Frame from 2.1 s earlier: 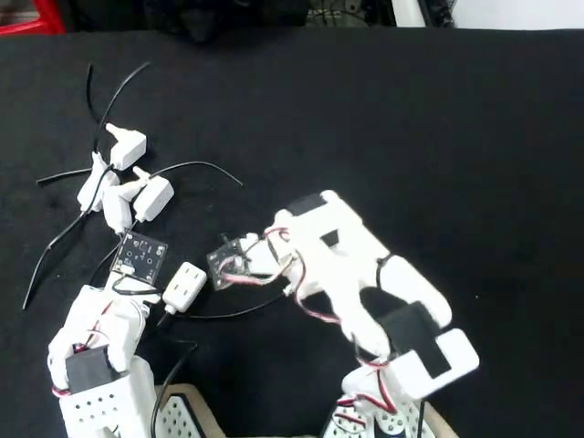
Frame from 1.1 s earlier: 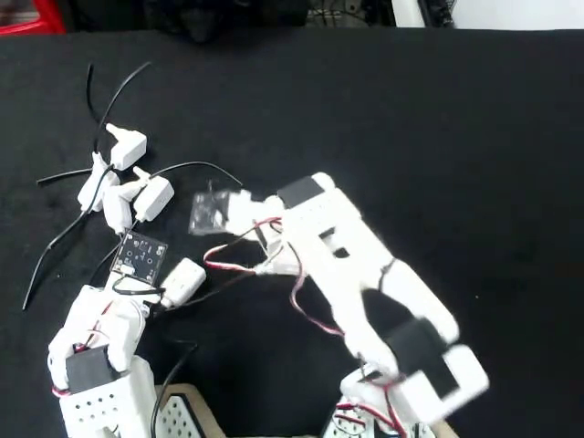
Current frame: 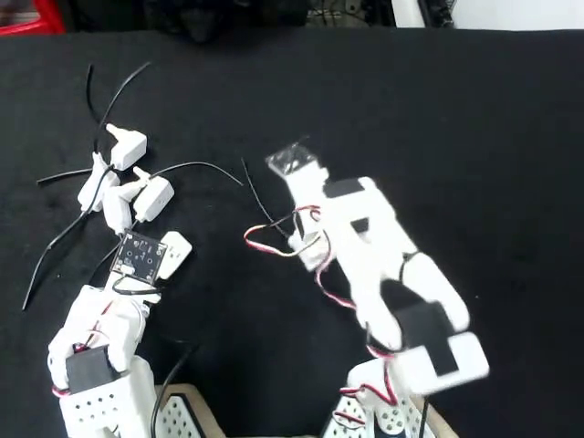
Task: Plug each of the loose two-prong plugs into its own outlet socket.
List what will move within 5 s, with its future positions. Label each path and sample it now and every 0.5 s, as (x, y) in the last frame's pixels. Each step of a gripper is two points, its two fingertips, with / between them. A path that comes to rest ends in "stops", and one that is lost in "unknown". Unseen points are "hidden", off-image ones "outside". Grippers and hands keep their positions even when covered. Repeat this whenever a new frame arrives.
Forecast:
white two-prong plug with black cord: (299, 248) hidden hidden hidden hidden hidden hidden hidden (234, 217) (226, 244) (220, 261)
left gripper: (130, 267)/(138, 270) (130, 267)/(138, 270) (130, 267)/(138, 270) (130, 267)/(138, 270) (130, 267)/(138, 270) (130, 267)/(138, 270) (130, 267)/(138, 270) (130, 267)/(138, 270) (130, 260)/(138, 262) (154, 231)/(166, 233) (169, 219)/(184, 221)
right gripper: (292, 253)/(306, 243) (287, 248)/(303, 237) (283, 242)/(300, 231) (278, 237)/(297, 224) (278, 236)/(295, 224) (274, 234)/(288, 223) (250, 237)/(264, 226) (243, 217)/(256, 206) (216, 214)/(241, 203) (208, 242)/(231, 226) (204, 262)/(223, 242)

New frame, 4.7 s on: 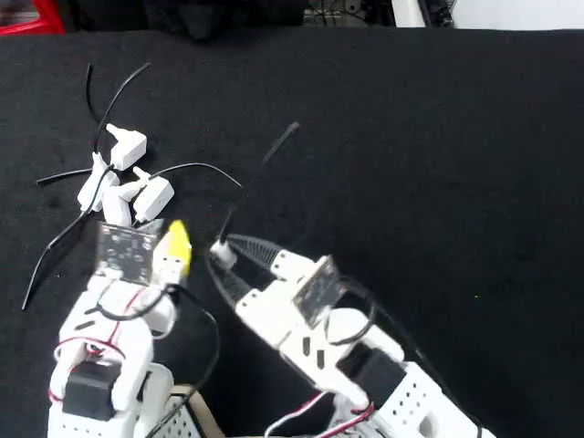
white two-prong plug with black cord: (224, 255) (217, 264) (211, 274) (202, 271) (196, 265) hidden hidden hidden hidden hidden hidden
left gripper: (163, 220)/(178, 221) (173, 219)/(187, 221) (183, 218)/(197, 221) (130, 229)/(144, 231) (86, 239)/(102, 242) (118, 237)/(139, 243) (151, 235)/(177, 245) (150, 240)/(181, 252) (150, 244)/(185, 257) stops
right gripper: (205, 254)/(227, 235) (202, 267)/(220, 246) (199, 280)/(212, 257) (189, 276)/(203, 254) (200, 251)/(217, 233) (249, 212)/(266, 199) (297, 173)/(315, 164) stops

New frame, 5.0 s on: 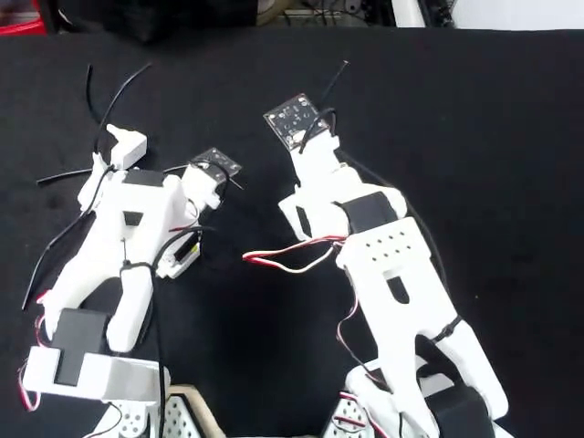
white outlet socket with black cord: hidden hidden hidden hidden hidden (184, 255) (189, 260) (197, 268) (206, 277) (209, 280) (209, 280)
left gripper: (154, 242)/(185, 258) (156, 241)/(186, 257) (159, 243)/(182, 257) (181, 257)/(204, 273) (175, 250)/(199, 266) (169, 244)/(193, 260) (167, 244)/(190, 260) (166, 250)/(190, 264) (165, 255)/(189, 268) (127, 245)/(152, 253) (114, 266)/(134, 270)
right gripper: (296, 173)/(313, 164) (294, 174)/(311, 165) (294, 174)/(311, 165) (294, 174)/(311, 165) (294, 174)/(311, 165) (294, 174)/(311, 165) (293, 174)/(311, 165) (293, 175)/(310, 166) (292, 175)/(309, 166) (274, 187)/(291, 176) (199, 255)/(211, 239)

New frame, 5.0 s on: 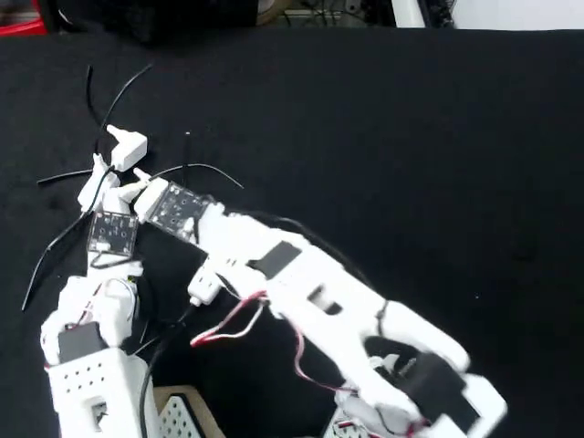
left gripper: (114, 266)/(134, 270) (113, 259)/(130, 262) (115, 260)/(132, 263) (113, 259)/(130, 261) (96, 247)/(112, 249) (151, 236)/(172, 236) (145, 241)/(167, 241) (120, 249)/(142, 251) (100, 256)/(121, 258) stops
right gripper: (199, 255)/(211, 239) (193, 272)/(206, 255) (194, 273)/(208, 256) (193, 272)/(208, 255) (183, 266)/(200, 247) (188, 265)/(204, 245) (194, 268)/(209, 250) (199, 273)/(214, 255) (203, 276)/(219, 259) (207, 272)/(224, 261) (210, 268)/(228, 263)

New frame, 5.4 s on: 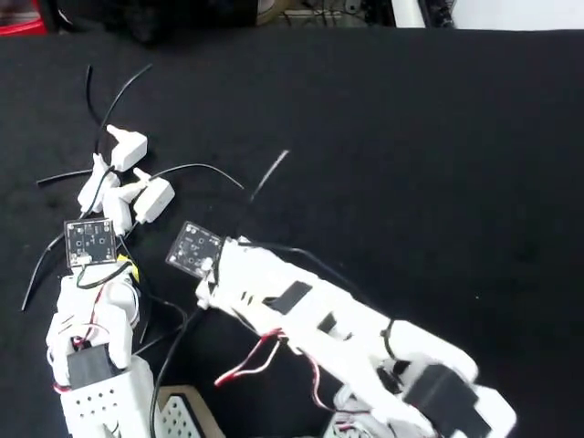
left gripper: (100, 254)/(120, 255) (104, 250)/(124, 251) (104, 250)/(124, 251) (104, 250)/(124, 251) (104, 257)/(124, 258) (105, 266)/(123, 266) stops
right gripper: (213, 265)/(232, 264) (210, 264)/(241, 256) (257, 255)/(282, 240) (296, 260)/(316, 247) (311, 267)/(328, 258) stops

